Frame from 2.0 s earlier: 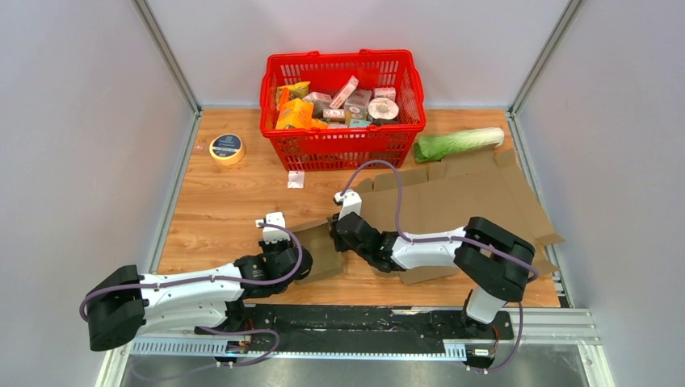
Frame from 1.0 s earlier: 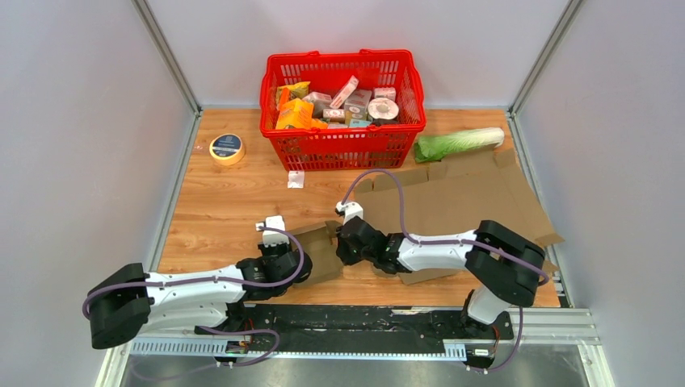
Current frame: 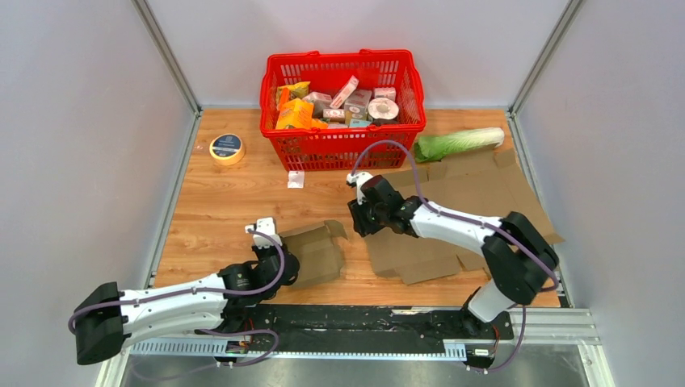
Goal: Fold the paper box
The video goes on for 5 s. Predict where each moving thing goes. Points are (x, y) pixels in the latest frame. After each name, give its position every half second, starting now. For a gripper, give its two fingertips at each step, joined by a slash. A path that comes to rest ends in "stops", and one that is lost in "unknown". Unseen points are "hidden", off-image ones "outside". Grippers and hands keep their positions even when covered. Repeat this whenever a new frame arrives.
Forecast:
robot's left gripper: (285, 244)/(285, 244) (284, 245)/(284, 245) (285, 245)/(285, 245) (287, 245)/(287, 245) (289, 245)/(289, 245) (286, 246)/(286, 246) (285, 247)/(285, 247) (284, 249)/(284, 249) (282, 251)/(291, 249) (296, 250)/(310, 257) (323, 251)/(335, 271)
robot's right gripper: (356, 228)/(364, 223) (337, 247)/(344, 237) (336, 251)/(343, 240) (327, 248)/(333, 239) (329, 238)/(332, 235) (325, 229)/(325, 229) (327, 237)/(335, 234) (336, 245)/(358, 235) (329, 272)/(337, 272) (336, 265)/(339, 266) (338, 262)/(341, 263)

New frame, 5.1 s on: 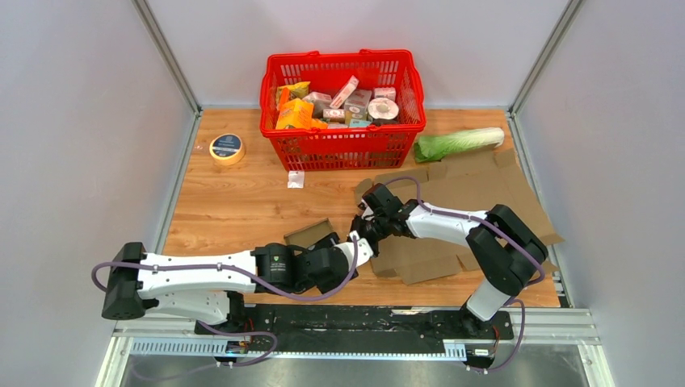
small brown paper box: (316, 248) (314, 248) (307, 247) (298, 251) (307, 259) (313, 259) stops
robot's left gripper: (326, 252)/(337, 272) (330, 260)/(335, 268) (321, 245)/(321, 245) (294, 225)/(294, 225) (301, 230)/(301, 230) (293, 234)/(307, 219) (282, 238)/(302, 236) (264, 221)/(282, 212) (282, 186)/(290, 180) (288, 179)/(292, 174) (292, 178)/(292, 178)
robot's right gripper: (337, 261)/(340, 263) (336, 258)/(339, 261) (352, 217)/(373, 226) (332, 267)/(353, 243) (323, 267)/(337, 238) (329, 269)/(344, 241) (329, 255)/(353, 236) (354, 255)/(381, 246) (371, 246)/(397, 237) stops

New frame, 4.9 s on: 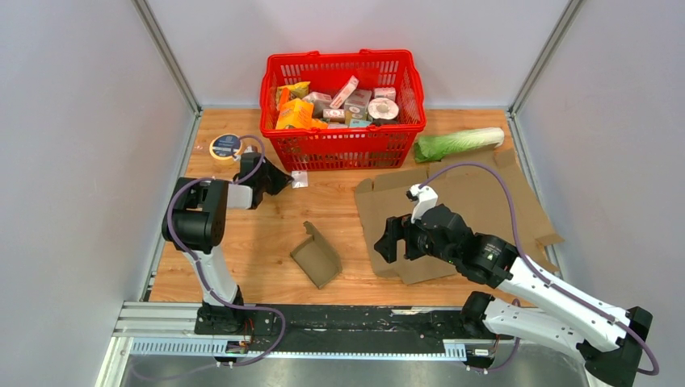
small white packet: (300, 180) (294, 194) (289, 210) (289, 210) (285, 211) (276, 214) (280, 225) (313, 256) (312, 263) (313, 262) (317, 255)
robot's left gripper: (292, 178)/(292, 178) (284, 202)/(284, 202) (266, 213)/(274, 206) (274, 202)/(284, 198) (278, 206)/(283, 205) (278, 207)/(278, 207) (281, 227)/(281, 227) (313, 249)/(313, 249) (281, 243)/(294, 240) (286, 235)/(287, 234) (296, 247)/(296, 247)
robot's right gripper: (376, 246)/(402, 237) (373, 245)/(399, 236) (367, 247)/(392, 237) (372, 245)/(396, 235) (373, 246)/(397, 235) (373, 246)/(397, 235) (366, 246)/(390, 235) (359, 248)/(382, 238) (342, 282)/(365, 267) (337, 282)/(351, 275) (339, 275)/(339, 275)

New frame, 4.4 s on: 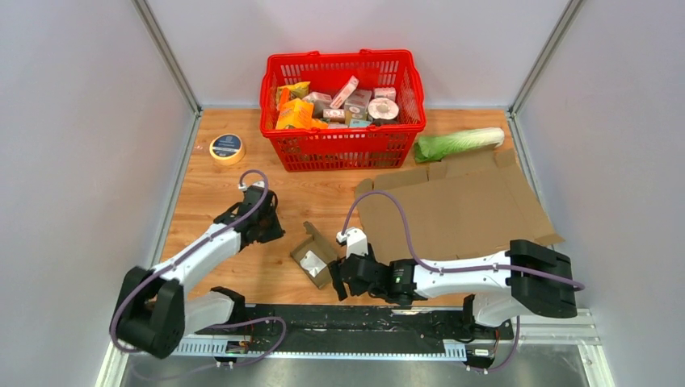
small brown paper box: (317, 257) (318, 248) (319, 240) (320, 236) (322, 235) (323, 235) (324, 234) (323, 227) (323, 224) (325, 227) (326, 232)
small white packet: (312, 263) (316, 256) (320, 250) (321, 247) (322, 246) (322, 246) (323, 245) (322, 238) stops
robot's left gripper: (280, 233)/(282, 233) (295, 246)/(295, 246) (287, 252)/(290, 251) (276, 231)/(288, 230) (282, 226)/(294, 227) (287, 222)/(300, 224) (296, 222)/(301, 223) (299, 219)/(299, 219) (298, 205)/(298, 205) (301, 216)/(301, 216) (300, 229)/(300, 229)
robot's right gripper: (334, 284)/(356, 272) (340, 282)/(340, 282) (354, 247)/(358, 247) (341, 235)/(355, 224) (342, 221)/(354, 212) (342, 221)/(349, 215) (342, 219)/(343, 218) (344, 215)/(344, 215) (342, 207)/(342, 207) (345, 218)/(345, 218) (342, 238)/(360, 231)

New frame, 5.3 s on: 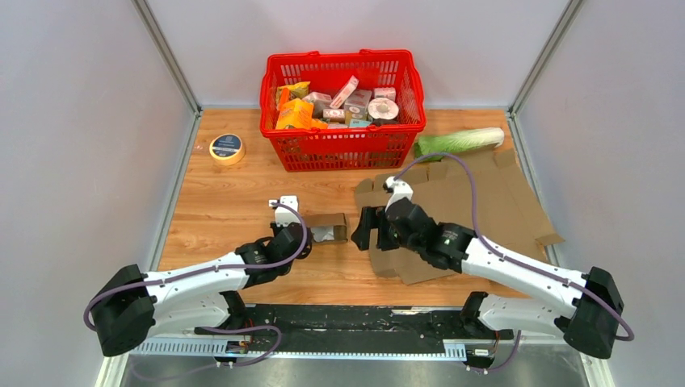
small brown paper box: (325, 229) (324, 229) (323, 228) (325, 229) (325, 229) (325, 229) (328, 229) (332, 229) (331, 229) (329, 238) (332, 245)
robot's left gripper: (300, 230)/(300, 230) (299, 233)/(299, 233) (292, 241)/(308, 243) (298, 224)/(312, 224) (306, 225)/(312, 225) (298, 220)/(313, 221) (292, 240)/(309, 236) (303, 228)/(318, 223) (313, 229)/(319, 226) (310, 234)/(314, 229) (312, 247)/(315, 241)
robot's right gripper: (352, 238)/(379, 235) (330, 225)/(355, 220) (330, 234)/(354, 227) (337, 234)/(347, 231) (341, 230)/(347, 228) (341, 223)/(348, 222) (346, 220)/(348, 219) (352, 218)/(353, 219) (352, 222)/(372, 218) (324, 269)/(339, 239) (329, 253)/(341, 233)

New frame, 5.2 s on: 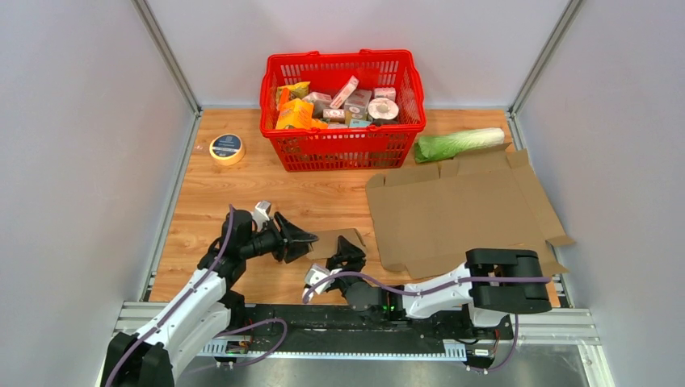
small brown paper box: (335, 246) (331, 250) (327, 262) (325, 265) (325, 266) (325, 268) (324, 269) (327, 271) (329, 272) stops
robot's left gripper: (312, 247)/(316, 237) (276, 235)/(290, 230) (285, 231)/(292, 229) (281, 242)/(292, 238) (305, 228)/(311, 226) (310, 260)/(314, 258) (296, 253)/(310, 250) (294, 258)/(311, 253) (294, 264)/(309, 258) (296, 271)/(311, 263) (304, 277)/(316, 266)
robot's right gripper: (332, 249)/(340, 237) (329, 250)/(336, 236) (337, 267)/(350, 246) (328, 271)/(344, 249) (318, 270)/(335, 256) (329, 276)/(348, 259) (340, 267)/(353, 263) (344, 262)/(348, 261) (348, 260)/(349, 259) stops

